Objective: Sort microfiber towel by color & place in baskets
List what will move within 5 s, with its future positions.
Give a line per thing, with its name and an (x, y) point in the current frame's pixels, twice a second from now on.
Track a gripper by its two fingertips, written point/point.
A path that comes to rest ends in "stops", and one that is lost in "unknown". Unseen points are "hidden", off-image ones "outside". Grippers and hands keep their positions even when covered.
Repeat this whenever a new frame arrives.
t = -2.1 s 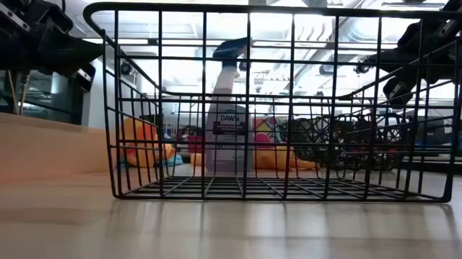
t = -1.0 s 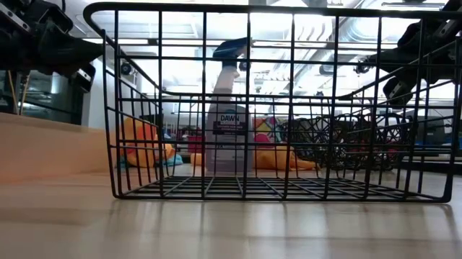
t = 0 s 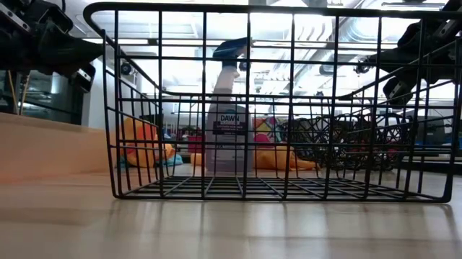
orange towel with white tag: (144, 143) (144, 143) (144, 143) (144, 143) (144, 143) (144, 143) (145, 132) (145, 118) (157, 78) (182, 14) hidden
robot's left gripper: (102, 51)/(102, 51) (102, 51)/(102, 51) (104, 31)/(104, 31) (102, 1)/(102, 0) (126, 57)/(132, 50) (142, 102)/(134, 101) (142, 124)/(131, 127) (123, 122)/(123, 122) outside outside outside

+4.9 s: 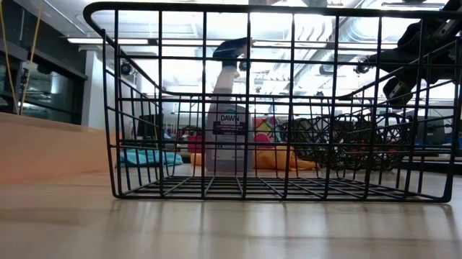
orange towel with white tag: hidden (295, 59) (284, 87) (271, 113) (255, 136) (242, 155) stops
orange microfiber towel: (256, 159) (256, 159) (256, 159) (256, 159) hidden hidden hidden hidden hidden hidden (192, 108)
robot's left gripper: outside outside outside outside outside (197, 19)/(204, 13) (198, 125)/(198, 125) (196, 146)/(198, 145) (196, 157)/(200, 157) (196, 156)/(197, 156) (188, 53)/(188, 53)

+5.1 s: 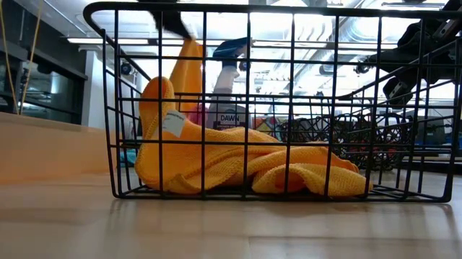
orange microfiber towel: (192, 108) (211, 61) (192, 31) (163, 4) (393, 13) (343, 52) (315, 121) (301, 128) stops
robot's left gripper: (190, 35)/(190, 35) outside outside outside outside outside (262, 13)/(262, 13) (263, 64)/(259, 60) (247, 18)/outside (221, 4)/outside outside
robot's right gripper: (369, 60)/(369, 60) (369, 60)/(369, 60) (369, 60)/(369, 60) (369, 60)/(369, 60) (369, 60)/(369, 60) (369, 60)/(369, 60) (369, 60)/(369, 60) (369, 60)/(369, 60) (369, 60)/(369, 60) (369, 60)/(369, 60) (362, 37)/(362, 37)

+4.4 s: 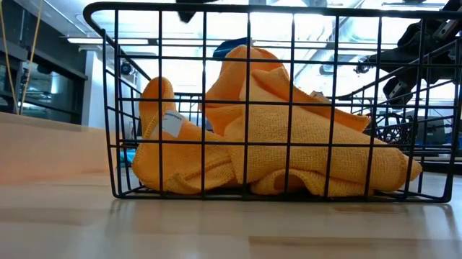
orange towel with white tag: (242, 155) (242, 155) (242, 155) (242, 155) (242, 155) (242, 155) (242, 155) (238, 159) (239, 165) stops
orange microfiber towel: (300, 127) (300, 127) (300, 127) (300, 127) (300, 127) (300, 127) (300, 127) (299, 135) (300, 141) (299, 149) (298, 152)
orange microfiber towel: hidden hidden hidden hidden hidden hidden (411, 29) (299, 60) (272, 99) (272, 117) (271, 120)
robot's right gripper: (369, 60)/(369, 60) (361, 38)/(361, 38) (355, 10)/(352, 23) outside outside outside outside outside (277, 70)/(277, 70) (241, 102)/(241, 102) (237, 117)/(253, 131)

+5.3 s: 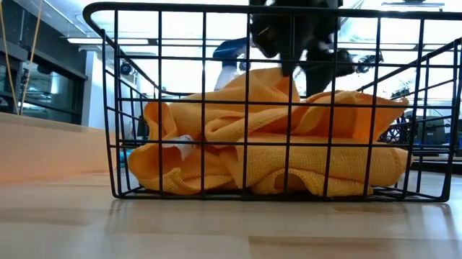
teal microfiber towel: hidden hidden hidden hidden hidden hidden hidden (195, 6) hidden (162, 12) (79, 35)
robot's left gripper: outside outside outside outside outside outside outside outside outside outside (114, 18)/(114, 18)
robot's right gripper: (281, 75)/(305, 100) outside/(342, 37) outside outside outside outside outside outside outside outside outside

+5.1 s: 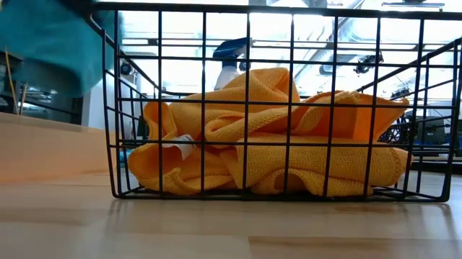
teal microfiber towel: (58, 40) (54, 75) (49, 110) (47, 137) (47, 144) stops
red microfiber towel: hidden hidden hidden hidden hidden hidden hidden hidden hidden (9, 16) (155, 7)
robot's left gripper: (98, 33)/(98, 33) (34, 98)/(34, 98) (35, 118)/(17, 113) (84, 95)/(62, 95) outside outside outside outside outside outside outside

